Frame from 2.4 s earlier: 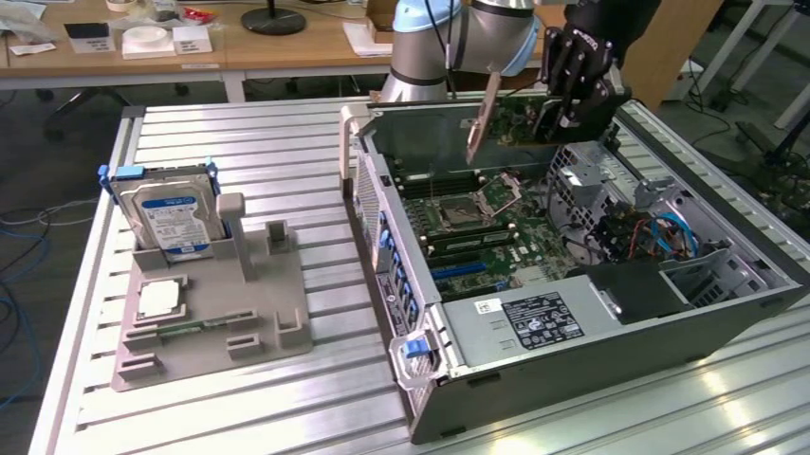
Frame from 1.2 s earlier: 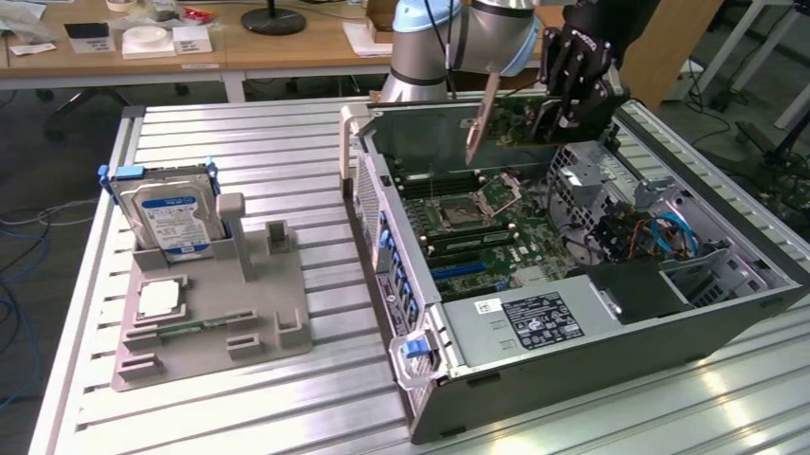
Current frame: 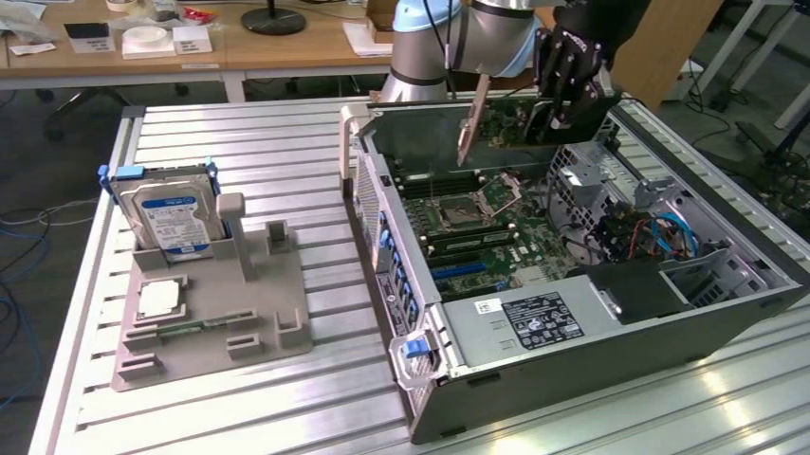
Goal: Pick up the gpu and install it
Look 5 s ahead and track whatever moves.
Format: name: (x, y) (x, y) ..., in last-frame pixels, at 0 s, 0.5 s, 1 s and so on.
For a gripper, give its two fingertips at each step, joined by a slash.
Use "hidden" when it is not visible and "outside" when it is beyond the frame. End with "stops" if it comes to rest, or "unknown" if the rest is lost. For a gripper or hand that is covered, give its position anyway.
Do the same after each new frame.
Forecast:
graphics card: (534, 119) (533, 120) (532, 124) (530, 131) (527, 139) (524, 145) (519, 151) (515, 157) (510, 163) (507, 167) (505, 169)
gripper: (537, 130)/(544, 140) (538, 131)/(544, 141) (536, 135)/(543, 145) (533, 141)/(540, 152) (530, 147)/(538, 158) (528, 154)/(535, 164) (525, 159)/(533, 170) (522, 165)/(528, 176) (516, 171)/(522, 182) (510, 176)/(516, 187) (509, 176)/(516, 187)

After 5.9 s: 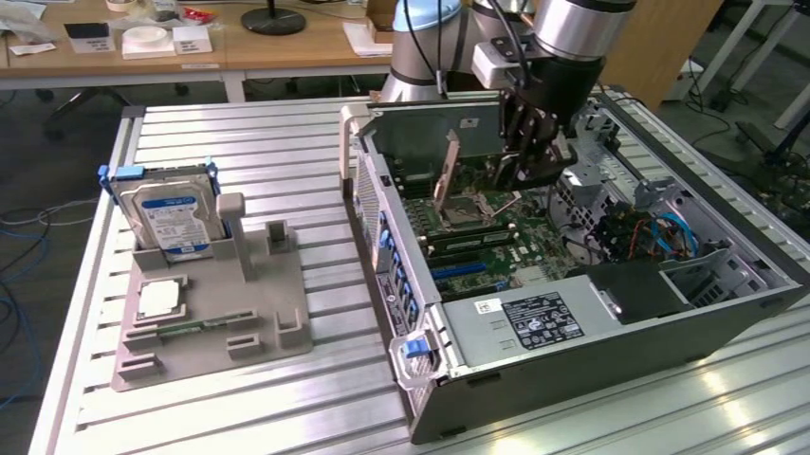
graphics card: (501, 172) (502, 174) (497, 181) (494, 187) (487, 195) (483, 202) (482, 208) (482, 209) (482, 211) (480, 214) (478, 218)
gripper: (506, 178)/(513, 188) (508, 181)/(514, 192) (500, 185)/(506, 196) (500, 193)/(506, 204) (495, 199)/(501, 210) (489, 205)/(495, 216) (487, 209)/(493, 220) (487, 211)/(493, 222) (487, 214)/(493, 225) (486, 218)/(492, 229) (485, 221)/(491, 232)

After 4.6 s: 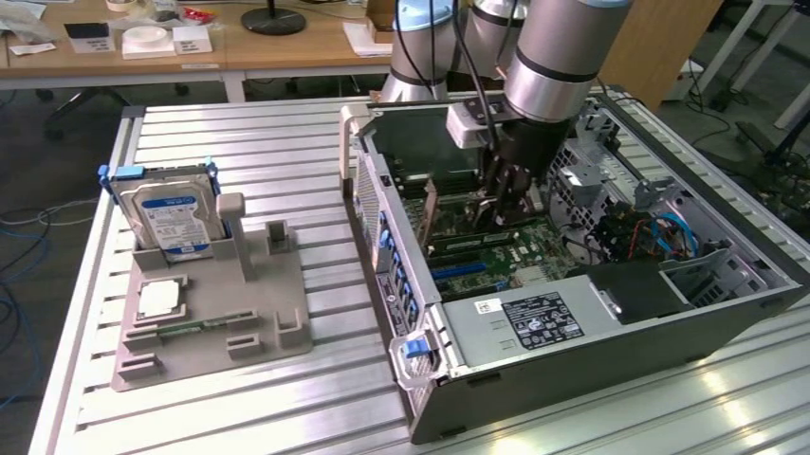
graphics card: (480, 215) (477, 219) (475, 224) (472, 228) (470, 233) (467, 235) (466, 238) (465, 240) stops
gripper: (486, 219)/(492, 230) (484, 222)/(490, 232) (480, 226)/(486, 237) (477, 230)/(482, 241) (476, 235)/(481, 246) (473, 238)/(479, 248) (473, 242)/(478, 253) (472, 244)/(477, 255) (470, 247)/(476, 258) stops

